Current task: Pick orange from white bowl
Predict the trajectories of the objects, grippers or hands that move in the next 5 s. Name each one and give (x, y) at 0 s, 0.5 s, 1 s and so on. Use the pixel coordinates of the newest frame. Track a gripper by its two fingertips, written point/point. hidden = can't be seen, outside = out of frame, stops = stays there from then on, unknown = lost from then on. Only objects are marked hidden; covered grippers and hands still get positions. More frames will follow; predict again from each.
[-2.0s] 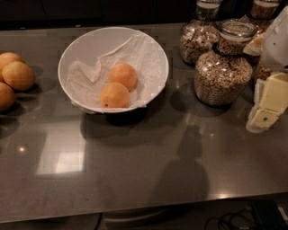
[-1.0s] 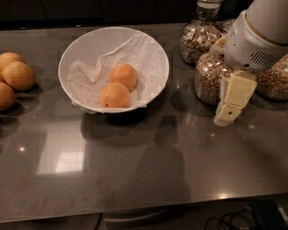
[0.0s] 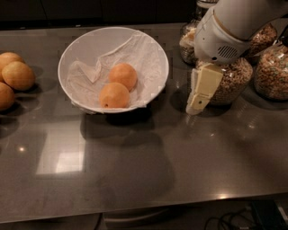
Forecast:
robot gripper: (180, 43)/(190, 112) (160, 31)/(170, 98) (147, 23)/(157, 89) (145, 23)/(154, 88) (142, 21)/(153, 86) (135, 16)/(149, 72) (133, 21)/(144, 54) (132, 19)/(145, 56) (128, 26)/(140, 54) (117, 29)/(132, 56) (104, 33)/(123, 64)

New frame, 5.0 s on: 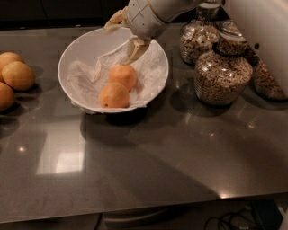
robot gripper: (104, 33)/(123, 64) (102, 31)/(125, 69) (105, 40)/(122, 70) (111, 48)/(130, 81) (113, 47)/(139, 84) (113, 47)/(144, 84) (110, 49)/(141, 83) (103, 54)/(133, 85) (96, 63)/(130, 90) (96, 68)/(130, 95) (98, 70)/(131, 95)

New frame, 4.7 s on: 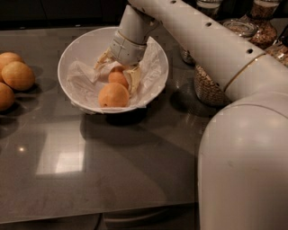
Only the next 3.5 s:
orange: (121, 78) (121, 78) (121, 77) (121, 77) (122, 76) (123, 75) (124, 73) (132, 60)
robot gripper: (95, 70)/(130, 96) (100, 71)/(131, 95) (104, 71)/(131, 93) (106, 72)/(131, 93) (107, 71)/(131, 92) (108, 69)/(133, 90) (108, 66)/(134, 88) (115, 55)/(141, 76)

